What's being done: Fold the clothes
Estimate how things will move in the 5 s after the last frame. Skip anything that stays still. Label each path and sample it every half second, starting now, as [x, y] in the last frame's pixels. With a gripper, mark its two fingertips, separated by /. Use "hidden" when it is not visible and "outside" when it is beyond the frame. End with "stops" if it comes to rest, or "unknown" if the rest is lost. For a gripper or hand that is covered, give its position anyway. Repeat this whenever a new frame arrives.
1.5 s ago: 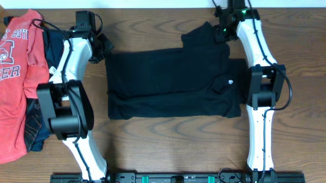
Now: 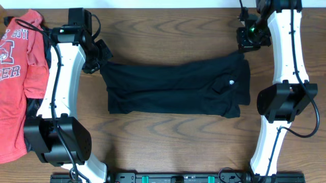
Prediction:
black shirt: [178, 87] [179, 89] [179, 90] [179, 91] [180, 92] [180, 92] [181, 93] [181, 93] [181, 93] [182, 93] [183, 93]
robot's left gripper: [105, 63]/[105, 62] [104, 67]/[104, 67] [105, 65]/[105, 64] [110, 77]/[110, 77] [115, 94]/[115, 93] [111, 101]/[111, 101] [106, 99]/[106, 99] [97, 103]/[114, 93] [101, 99]/[115, 86] [111, 97]/[120, 84] [126, 89]/[126, 89]
robot's right gripper: [241, 52]/[241, 52] [241, 51]/[241, 51] [242, 47]/[242, 47] [235, 75]/[235, 75] [233, 93]/[233, 93] [239, 96]/[239, 96] [237, 100]/[239, 100] [241, 81]/[263, 89] [250, 54]/[273, 61] [246, 54]/[268, 60] [245, 55]/[267, 61]

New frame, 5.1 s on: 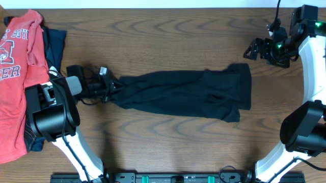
black shirt: [184, 93] [172, 89] [165, 87] [168, 88] [175, 88] [176, 88] [176, 88] [176, 88] [176, 88] [166, 88] [164, 86]
robot's left gripper: [125, 88]/[125, 87] [109, 69]/[109, 68] [94, 74]/[94, 74] [115, 71]/[115, 70] [146, 77]/[146, 77] [149, 81]/[156, 79] [150, 82]/[167, 78] [107, 72]/[126, 61] [105, 73]/[125, 63] [105, 74]/[125, 64] [105, 76]/[125, 66]
robot's right gripper: [245, 55]/[267, 62] [239, 57]/[261, 62] [237, 58]/[259, 62] [237, 59]/[259, 63] [235, 59]/[257, 63] [235, 59]/[257, 63] [235, 62]/[257, 65] [229, 79]/[248, 83] [212, 92]/[227, 94] [200, 93]/[207, 92] [201, 86]/[204, 87]

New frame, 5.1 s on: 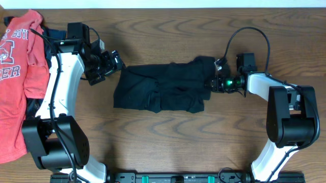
black shirt: [165, 85] [173, 85] [182, 84] [185, 83] [183, 83] [181, 83] [181, 84] [195, 85] [202, 85] [200, 85] [193, 86]
robot's left gripper: [105, 77]/[125, 67] [105, 79]/[126, 68] [105, 78]/[126, 68] [105, 78]/[126, 68] [105, 78]/[126, 68] [105, 78]/[126, 68] [105, 79]/[126, 70] [110, 79]/[130, 70] [109, 76]/[130, 67] [95, 73]/[117, 63] [77, 77]/[98, 64]
robot's right gripper: [204, 86]/[204, 86] [213, 82]/[213, 82] [234, 82]/[234, 82] [227, 74]/[238, 80] [210, 75]/[224, 78] [214, 79]/[219, 81] [216, 82]/[216, 82] [234, 86]/[234, 86] [244, 81]/[244, 81] [233, 68]/[233, 68] [209, 78]/[209, 78]

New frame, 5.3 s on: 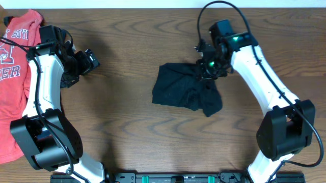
black shirt: [187, 87] [181, 88] [177, 89] [176, 88] [175, 87] [175, 86] [175, 86] [173, 86] stops
robot's right gripper: [197, 79]/[197, 79] [180, 80]/[180, 80] [167, 85]/[167, 85] [156, 83]/[165, 82] [142, 79]/[159, 76] [155, 62]/[179, 58] [201, 71]/[225, 72] [190, 86]/[210, 87] [180, 83]/[197, 86] [179, 84]/[195, 87] [180, 82]/[197, 85]

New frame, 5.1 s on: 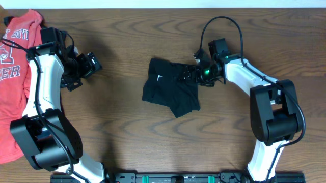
black shirt: [171, 86] [168, 87] [169, 89] [171, 90] [206, 61] [250, 35] [287, 29] [297, 37] [300, 46] [304, 50] [309, 51]
robot's left gripper: [81, 82]/[101, 68] [81, 82]/[101, 68] [81, 82]/[101, 68] [87, 80]/[107, 69] [86, 80]/[107, 68] [91, 79]/[112, 68] [110, 77]/[132, 69] [126, 81]/[148, 75] [127, 81]/[149, 74] [128, 80]/[149, 73] [133, 81]/[154, 75]
robot's right gripper: [179, 81]/[195, 84] [176, 88]/[185, 89] [179, 91]/[180, 91] [185, 89]/[186, 89] [217, 58]/[218, 59] [262, 27]/[262, 28] [299, 23]/[300, 24] outside [312, 51]/[312, 51] [311, 29]/[311, 29] [312, 12]/[312, 12]

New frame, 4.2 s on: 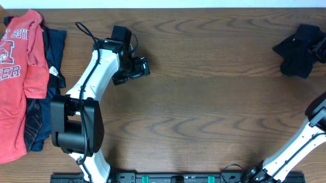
black shirt: [301, 50] [306, 50] [312, 51] [317, 51] [318, 55] [318, 60] stops
robot's left gripper: [127, 80]/[149, 74] [129, 80]/[151, 74] [134, 81]/[155, 75] [136, 80]/[158, 74] [139, 79]/[160, 73] [147, 78]/[168, 74] [147, 76]/[168, 72] [125, 66]/[147, 59] [98, 67]/[126, 60] [75, 74]/[108, 68] [71, 74]/[104, 67]
robot's right gripper: [310, 49]/[311, 49] [310, 12]/[311, 13] [321, 21]/[321, 21] outside outside outside outside outside outside outside outside

